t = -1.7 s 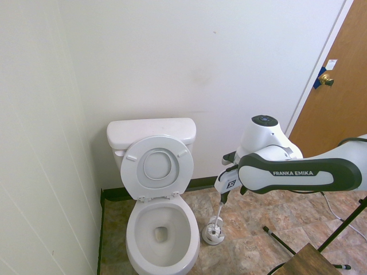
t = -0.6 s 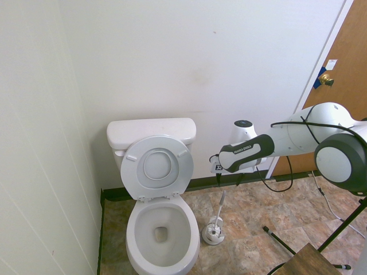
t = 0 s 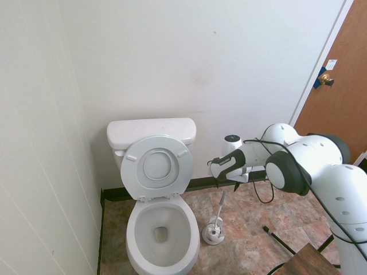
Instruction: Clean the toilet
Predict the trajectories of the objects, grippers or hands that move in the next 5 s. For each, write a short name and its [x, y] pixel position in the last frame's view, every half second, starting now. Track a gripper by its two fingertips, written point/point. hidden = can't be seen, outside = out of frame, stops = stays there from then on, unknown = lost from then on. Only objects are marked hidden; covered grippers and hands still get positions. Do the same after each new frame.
white toilet brush: [217, 218] [217, 218] [217, 218] [217, 218] [218, 218] [218, 219] [219, 219] [220, 215] [228, 208] [224, 203] [209, 201]
robot gripper: [218, 188]/[234, 192] [216, 193]/[232, 196] [215, 197]/[230, 200] [217, 200]/[228, 202] [219, 202]/[226, 203] [220, 204]/[225, 205] [221, 206]/[225, 207] [223, 203]/[227, 204] [232, 195]/[236, 196] [228, 191]/[232, 192] [212, 188]/[217, 189]

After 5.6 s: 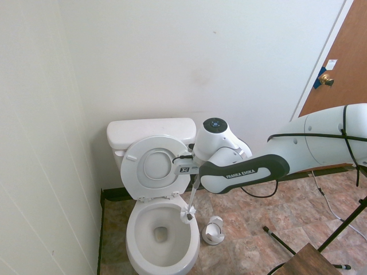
white toilet brush: [192, 198] [173, 206] [159, 213] [154, 217] [148, 221] [142, 224] [145, 231] [154, 237] [168, 230] [167, 219] [157, 225]
robot gripper: [193, 186]/[198, 186] [172, 194]/[177, 195] [155, 203]/[160, 203] [148, 208]/[152, 208] [139, 213]/[144, 212] [132, 218]/[136, 217] [136, 227]/[140, 226] [146, 234]/[151, 233] [164, 227]/[169, 227] [162, 213]/[167, 213] [150, 215]/[154, 215]

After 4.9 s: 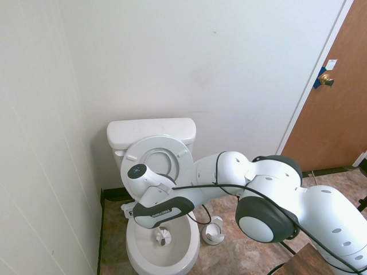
white toilet brush: [158, 226] [154, 223] [174, 212] [200, 198] [223, 187] [223, 193] [223, 198] [221, 203] [221, 207] [218, 212] [218, 213]
robot gripper: [151, 216]/[155, 215] [147, 214]/[152, 213] [169, 201]/[174, 201] [197, 186]/[203, 186] [222, 173]/[228, 173] [222, 176]/[228, 177] [221, 181]/[227, 182] [220, 188]/[224, 189] [219, 192]/[224, 193] [216, 195]/[221, 197] [216, 195]/[221, 197]

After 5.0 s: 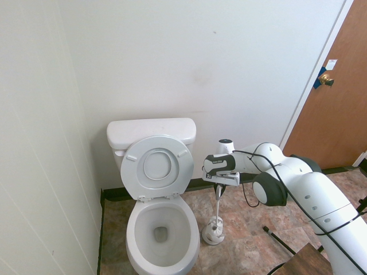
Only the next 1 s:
white toilet brush: [218, 213] [219, 214] [228, 222]

